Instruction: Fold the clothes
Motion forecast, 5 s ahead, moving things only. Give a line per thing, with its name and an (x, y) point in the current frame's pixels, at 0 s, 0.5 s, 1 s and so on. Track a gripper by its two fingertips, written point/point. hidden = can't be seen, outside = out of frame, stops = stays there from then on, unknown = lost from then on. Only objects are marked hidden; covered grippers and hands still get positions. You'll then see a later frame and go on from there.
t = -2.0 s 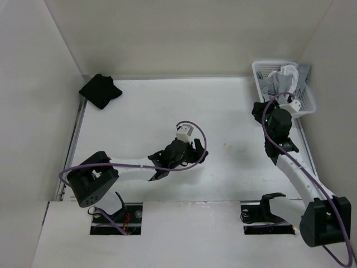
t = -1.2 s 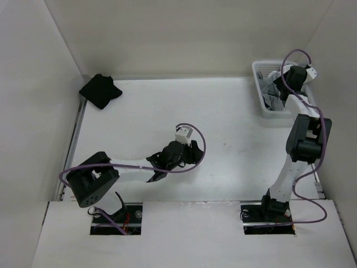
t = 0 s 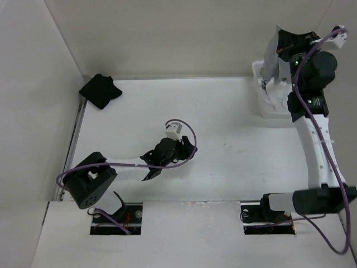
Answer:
grey tank top: (275, 60) (210, 135) (198, 112) (196, 100) (193, 125) (194, 125) (194, 125) (188, 131) (187, 132) stops
robot's left gripper: (188, 146)/(196, 147) (154, 131)/(162, 128) (146, 135)/(153, 131) (142, 129)/(148, 125) (149, 141)/(156, 137) (178, 124)/(182, 123) (183, 139)/(190, 139) (177, 141)/(179, 141) (143, 152)/(146, 149) (173, 129)/(178, 129) (175, 139)/(181, 139)
robot's right gripper: (282, 29)/(282, 29) (271, 24)/(271, 24) (195, 82)/(195, 82) (207, 65)/(207, 65) (213, 162)/(213, 162) (216, 155)/(216, 155) (211, 146)/(214, 147) (198, 135)/(203, 137) (200, 135)/(200, 135) (205, 134)/(207, 135) (202, 142)/(203, 142)

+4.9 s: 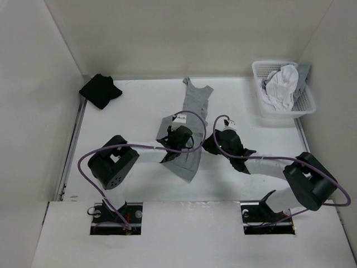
grey tank top: (186, 133) (186, 133) (182, 133) (177, 133) (173, 131) (176, 130) (176, 130) (177, 134) (178, 134) (179, 130) (179, 130)
robot's left gripper: (175, 138)/(181, 139) (175, 135)/(180, 136) (175, 134)/(177, 134) (146, 125)/(148, 124) (133, 145)/(134, 144) (135, 144)/(136, 143) (135, 141)/(136, 139) (132, 134)/(133, 133) (134, 137)/(135, 136) (135, 141)/(136, 140) (138, 140)/(139, 139)
robot's right gripper: (201, 143)/(202, 143) (197, 149)/(198, 149) (193, 153)/(195, 154) (197, 156)/(203, 158) (197, 137)/(197, 137) (202, 143)/(202, 143) (201, 112)/(201, 112) (202, 133)/(202, 133) (202, 128)/(202, 128) (211, 144)/(211, 144) (208, 154)/(212, 155)

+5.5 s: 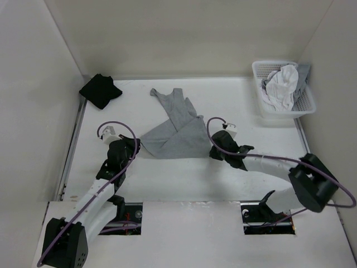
grey tank top: (178, 131) (170, 126) (172, 126) (171, 124) (170, 108) (172, 119) (173, 141) (173, 131) (176, 113) stops
robot's left gripper: (137, 140)/(138, 139) (101, 96)/(102, 95) (83, 58)/(84, 56) (117, 55)/(118, 54) (97, 49)/(98, 47) (118, 145)/(119, 144) (120, 150)/(121, 149) (132, 90)/(133, 89) (133, 114)/(137, 110) (133, 138)/(137, 132) (136, 132)/(137, 130)
robot's right gripper: (211, 152)/(211, 152) (250, 97)/(250, 97) (250, 59)/(250, 59) (216, 34)/(216, 34) (241, 48)/(241, 48) (214, 172)/(214, 172) (211, 174)/(211, 174) (211, 97)/(211, 97) (213, 102)/(215, 103) (207, 136)/(210, 136) (209, 138)/(214, 141)

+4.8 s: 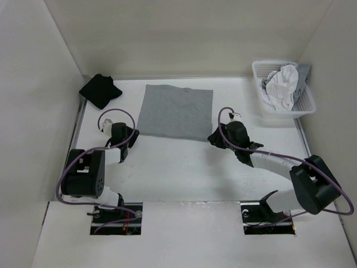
grey tank top: (177, 112) (177, 112) (177, 112) (176, 114) (166, 130) (168, 155) (172, 148) (175, 131) (175, 130) (176, 134) (177, 136)
robot's left gripper: (134, 137)/(137, 131) (137, 132)/(137, 130) (137, 131)/(137, 130) (136, 129)/(136, 128) (110, 100)/(110, 99) (104, 120)/(105, 119) (133, 118)/(134, 117) (135, 109)/(136, 108) (131, 129)/(131, 128) (135, 150)/(138, 146) (152, 141)/(156, 138)
robot's right gripper: (208, 138)/(212, 139) (210, 139)/(215, 142) (210, 136)/(212, 139) (210, 136)/(210, 136) (222, 118)/(222, 118) (221, 149)/(221, 149) (214, 116)/(214, 116) (216, 106)/(216, 106) (215, 136)/(215, 136) (218, 138)/(220, 140) (215, 133)/(219, 136)

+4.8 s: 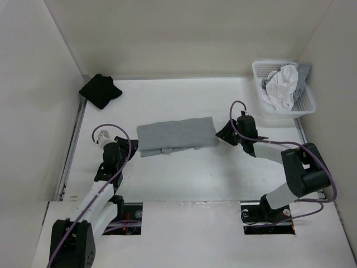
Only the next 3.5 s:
robot's left gripper: (134, 144)/(137, 140) (154, 146)/(158, 144) (153, 140)/(156, 138) (152, 134)/(155, 132) (141, 134)/(144, 131) (148, 141)/(153, 138) (134, 150)/(142, 144) (134, 151)/(142, 145)
robot's right gripper: (217, 134)/(221, 137) (213, 133)/(216, 135) (217, 133)/(217, 133) (191, 119)/(191, 119) (158, 138)/(163, 137) (205, 138)/(205, 138) (221, 131)/(230, 134) (224, 131)/(231, 134)

